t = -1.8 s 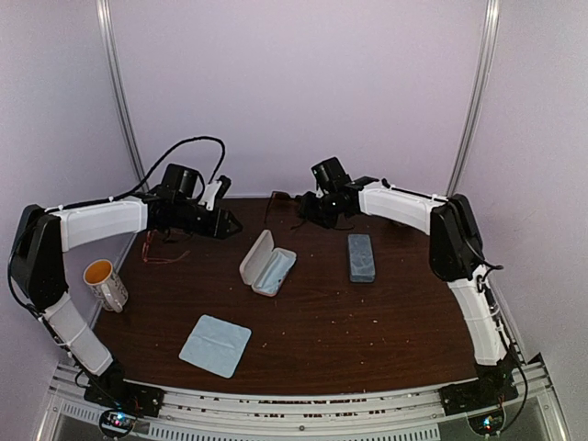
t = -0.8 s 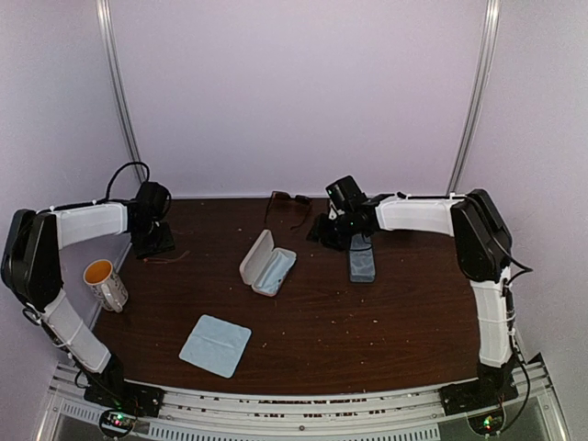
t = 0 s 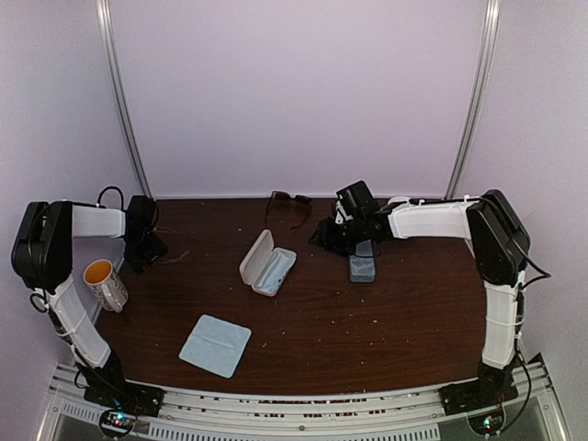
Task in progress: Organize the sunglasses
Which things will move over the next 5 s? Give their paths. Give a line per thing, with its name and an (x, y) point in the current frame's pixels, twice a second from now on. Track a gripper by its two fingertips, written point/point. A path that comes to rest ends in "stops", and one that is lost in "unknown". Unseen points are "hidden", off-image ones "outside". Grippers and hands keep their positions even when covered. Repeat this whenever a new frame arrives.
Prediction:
pink sunglasses: (159, 246) (159, 246) (159, 246) (165, 249) (170, 251) (181, 244) (193, 235) (205, 226) (230, 232) (255, 241) (260, 247)
robot's left gripper: (143, 269)/(160, 255) (144, 269)/(160, 254) (145, 262)/(158, 250) (150, 268)/(158, 261) (156, 268)/(156, 268) (151, 262)/(152, 261) (149, 245)/(149, 245) (168, 222)/(169, 222) (210, 224)/(211, 224) (237, 226)/(237, 227) (242, 232)/(242, 233)
robot's right gripper: (310, 241)/(324, 248) (310, 245)/(324, 252) (309, 246)/(323, 252) (310, 247)/(323, 255) (317, 253)/(330, 260) (321, 243)/(335, 249) (331, 211)/(346, 212) (341, 177)/(366, 175) (320, 211)/(339, 206) (293, 252)/(314, 240) (274, 261)/(298, 251)

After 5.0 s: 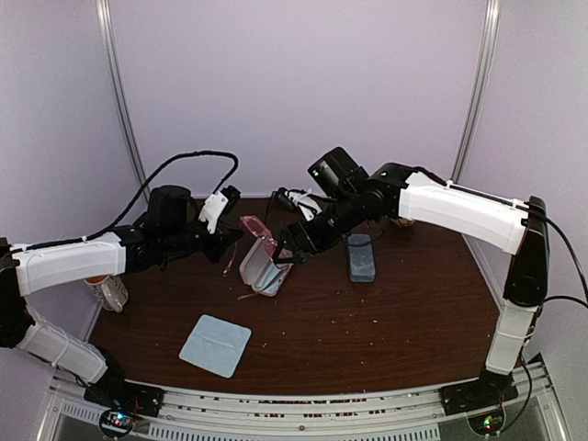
pink sunglasses: (260, 247) (261, 247) (261, 248) (261, 250) (264, 248) (273, 230) (283, 235) (276, 240) stops
robot's left gripper: (242, 233)/(242, 233) (243, 232)/(243, 233) (242, 233)/(243, 233) (243, 235)/(243, 235) (233, 219)/(242, 227) (205, 196)/(222, 209) (198, 210)/(217, 220) (227, 220)/(240, 228) (243, 222)/(252, 229) (249, 219)/(257, 225) (255, 223)/(262, 229)
robot's right gripper: (274, 261)/(297, 251) (266, 262)/(286, 255) (266, 264)/(285, 257) (268, 265)/(283, 261) (271, 267)/(285, 262) (282, 247)/(296, 241) (295, 257)/(307, 248) (291, 262)/(301, 252) (287, 265)/(296, 256) (280, 267)/(290, 259) (275, 262)/(285, 255)

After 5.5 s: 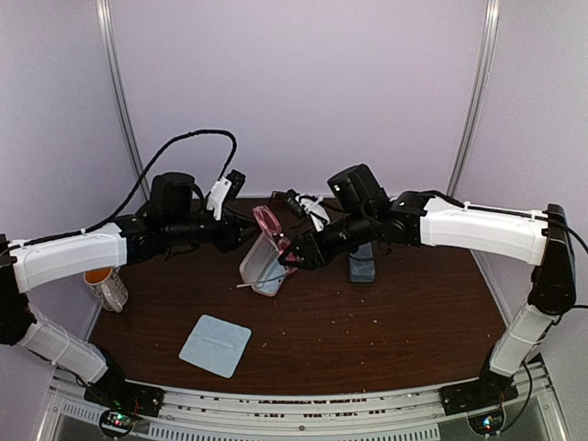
pink sunglasses: (274, 242) (304, 212) (330, 180) (315, 158) (284, 184) (267, 208) (261, 219) (258, 222) (264, 215) (264, 219) (268, 227)
robot's left gripper: (253, 222)/(261, 228) (233, 223)/(243, 228) (228, 221)/(238, 226) (234, 223)/(243, 228) (241, 215)/(250, 219) (243, 209)/(252, 213) (246, 212)/(254, 216) (253, 214)/(261, 218) stops
robot's right gripper: (280, 261)/(291, 253) (314, 238)/(327, 232) (327, 201)/(342, 198) (311, 174)/(324, 176) (280, 199)/(292, 202) (265, 229)/(276, 231) (261, 240)/(271, 241) (257, 244)/(268, 246) (263, 237)/(274, 239) (265, 238)/(275, 240) (266, 249)/(278, 250)

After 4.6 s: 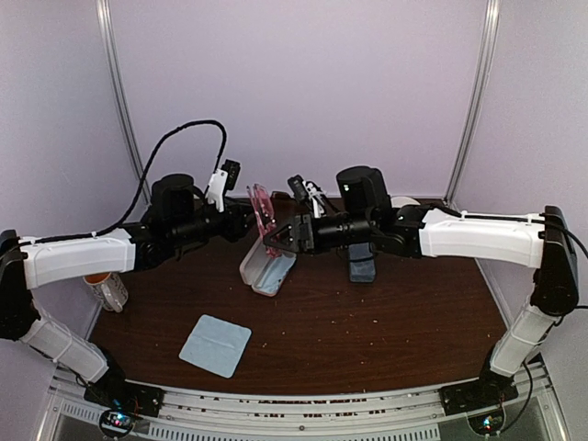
pink sunglasses: (264, 220) (270, 227) (291, 221) (303, 232) (292, 246) (276, 267) (275, 272) stops
robot's left gripper: (256, 208)/(265, 211) (243, 211)/(255, 216) (201, 209)/(233, 224) (187, 226)/(221, 239) (192, 234)/(224, 249) (192, 237)/(224, 251) (193, 237)/(224, 251) (193, 237)/(224, 252) (194, 237)/(225, 251) (194, 237)/(225, 252) (196, 242)/(226, 256)
robot's right gripper: (264, 241)/(275, 243) (268, 248)/(280, 250) (284, 238)/(299, 242) (295, 251)/(311, 258) (279, 256)/(295, 265) (267, 265)/(281, 276) (267, 271)/(280, 283) (266, 273)/(278, 284) (263, 271)/(278, 285) (262, 269)/(278, 284) (268, 255)/(290, 269)

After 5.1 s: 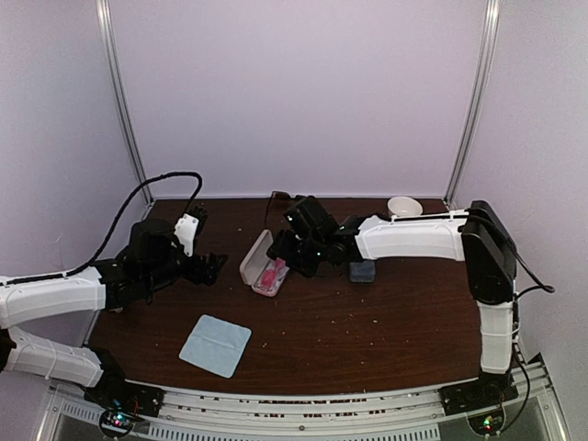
robot's left gripper: (196, 243)/(226, 256) (196, 242)/(222, 250) (202, 247)/(223, 251) (223, 239)/(239, 241) (236, 241)/(249, 241) (242, 246)/(252, 246) (249, 253)/(256, 252) (255, 254)/(259, 253) stops
robot's right gripper: (270, 252)/(292, 265) (287, 265)/(310, 272) (283, 257)/(303, 265) (280, 263)/(298, 271) (279, 264)/(297, 273) (279, 268)/(296, 276) (281, 272)/(296, 279) (282, 274)/(292, 278) stops

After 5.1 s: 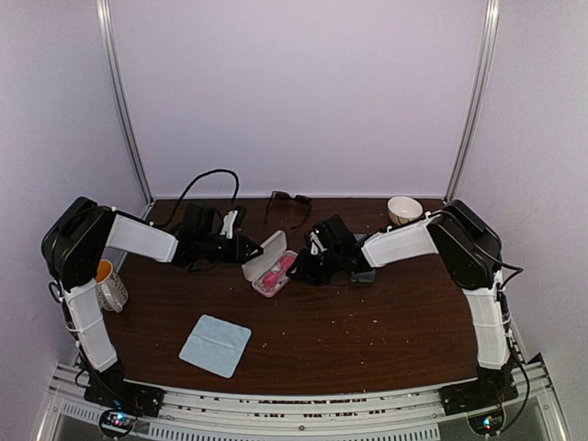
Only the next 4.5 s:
robot's left gripper: (259, 253)/(263, 253) (262, 252)/(267, 252) (266, 251)/(270, 252) (269, 251)/(274, 251) (280, 263)/(286, 264) (284, 283)/(290, 283) (264, 264)/(276, 268) (240, 258)/(267, 271) (256, 250)/(282, 264) (259, 268)/(283, 284)
robot's right gripper: (287, 274)/(294, 278) (287, 274)/(294, 277) (287, 274)/(294, 277) (287, 274)/(294, 277) (287, 273)/(294, 276) (286, 272)/(293, 275) (295, 267)/(303, 270) (317, 266)/(330, 268) (334, 268)/(350, 270) (336, 270)/(353, 272)

